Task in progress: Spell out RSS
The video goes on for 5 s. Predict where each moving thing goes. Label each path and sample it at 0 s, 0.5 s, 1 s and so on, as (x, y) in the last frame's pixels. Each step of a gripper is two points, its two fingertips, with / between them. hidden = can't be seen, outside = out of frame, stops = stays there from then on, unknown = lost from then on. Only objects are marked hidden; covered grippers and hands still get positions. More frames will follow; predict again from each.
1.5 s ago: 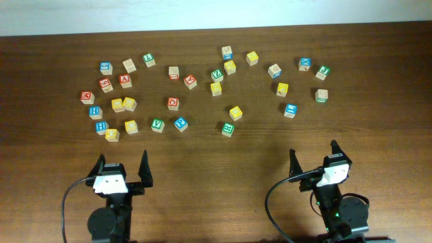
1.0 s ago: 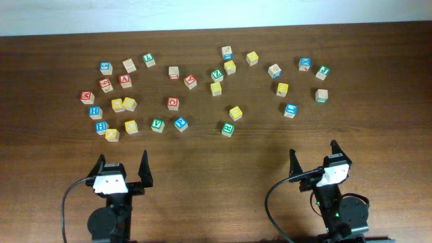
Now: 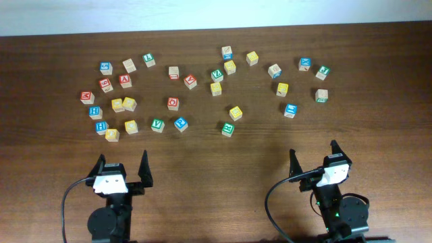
green R letter block: (228, 130) (228, 130) (228, 130) hidden hidden hidden hidden hidden hidden (195, 141) (195, 141)
robot's left gripper: (104, 156)/(140, 152) (104, 156)/(140, 152) (112, 135)/(158, 158) (189, 107)/(224, 115) (203, 144)/(232, 131) (221, 134)/(238, 122) (221, 137)/(233, 129) (219, 134)/(226, 130) (198, 139)/(207, 138) (184, 135)/(203, 137) (189, 141)/(199, 143)

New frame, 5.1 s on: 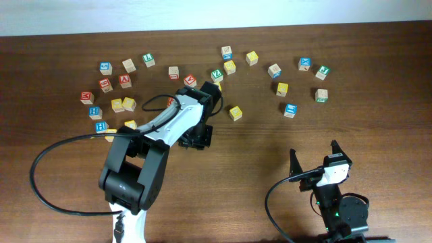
yellow S letter block: (216, 89) (216, 89) (216, 89) (216, 89) (216, 89) (216, 90) (215, 95) hidden hidden (213, 126) (216, 153)
robot's left gripper: (188, 146)/(197, 147) (182, 168)/(190, 168) (185, 164)/(193, 164) (185, 159)/(193, 159) (184, 134)/(202, 134) (198, 60)/(225, 56) (207, 86)/(224, 83) (210, 88)/(220, 87) (208, 94)/(215, 93) (207, 115)/(214, 115) (216, 148)/(221, 154)

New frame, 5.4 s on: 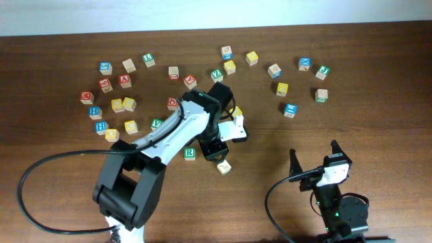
yellow S letter block: (224, 167) (224, 167) (224, 167) (224, 167) (222, 168) (224, 167) (222, 164) (212, 153) (216, 155) (210, 154) (207, 154)
robot's left gripper: (216, 148)/(220, 158) (103, 98)/(136, 87) (97, 95)/(128, 83) stops
robot's right gripper: (292, 150)/(326, 143) (288, 149)/(322, 139) (276, 129)/(306, 117) (219, 162)/(241, 166) (217, 162)/(232, 169) (220, 159)/(236, 164) (217, 165)/(230, 168) (204, 156)/(210, 157) (226, 153)/(237, 156) (216, 159)/(216, 159) (213, 153)/(213, 153)

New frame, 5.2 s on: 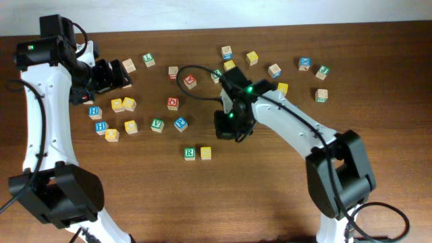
yellow S letter block: (229, 67) (229, 67) hidden hidden hidden (240, 120) (233, 136) (227, 149) stops
robot's left gripper: (97, 95)/(128, 82) (97, 95)/(128, 82) (97, 95)/(128, 83) (97, 95)/(128, 83) (97, 95)/(128, 82) (97, 95)/(128, 83) (97, 95)/(128, 83) (97, 95)/(128, 83) (106, 99)/(137, 86) (115, 101)/(146, 90) (116, 104)/(147, 93)
robot's right gripper: (218, 137)/(218, 137) (246, 57)/(254, 59) (218, 64)/(237, 62) (221, 65)/(233, 64) (229, 68)/(235, 67) (222, 149)/(224, 146) (221, 155)/(228, 145) (252, 102)/(287, 95) (252, 136)/(253, 136) (224, 134)/(224, 134) (224, 139)/(224, 139)

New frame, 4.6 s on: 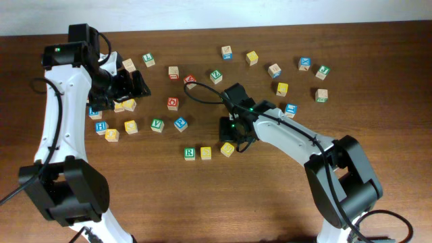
yellow S letter block: (227, 149) (227, 151) (226, 152) (226, 153) (227, 154) (224, 155) (222, 155) (220, 155) stops
robot's left gripper: (116, 105)/(147, 94) (116, 104)/(147, 93) (119, 104)/(150, 94) (130, 111)/(148, 105) (165, 147)/(165, 147) (175, 152)/(175, 152) (182, 152)/(182, 152) (188, 153)/(188, 153) (181, 151)/(181, 151) (207, 130)/(207, 130) (203, 140)/(203, 140)
robot's right gripper: (227, 136)/(227, 136) (223, 140)/(223, 140) (219, 143)/(219, 143) (220, 140)/(220, 140) (242, 153)/(242, 153) (235, 155)/(235, 155) (228, 155)/(228, 155) (223, 152)/(223, 152) (231, 147)/(231, 148) (250, 138)/(251, 138) (249, 138)/(251, 138)

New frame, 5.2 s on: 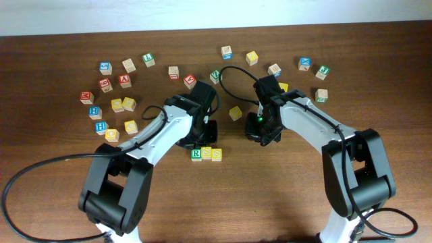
robot's left gripper: (207, 142)/(207, 142) (205, 145)/(205, 145) (204, 141)/(204, 141) (203, 144)/(203, 144) (204, 142)/(204, 142) (205, 143)/(205, 143) (206, 144)/(206, 144) (207, 146)/(207, 146) (189, 131)/(189, 131) (183, 156)/(183, 156) (187, 156)/(187, 156)
robot's right gripper: (249, 138)/(251, 138) (249, 138)/(251, 138) (249, 138)/(251, 138) (249, 138)/(251, 138) (249, 138)/(251, 138) (249, 138)/(251, 138) (249, 138)/(251, 138) (249, 138)/(251, 138) (250, 140)/(252, 141) (223, 150)/(225, 150) (222, 149)/(224, 149)

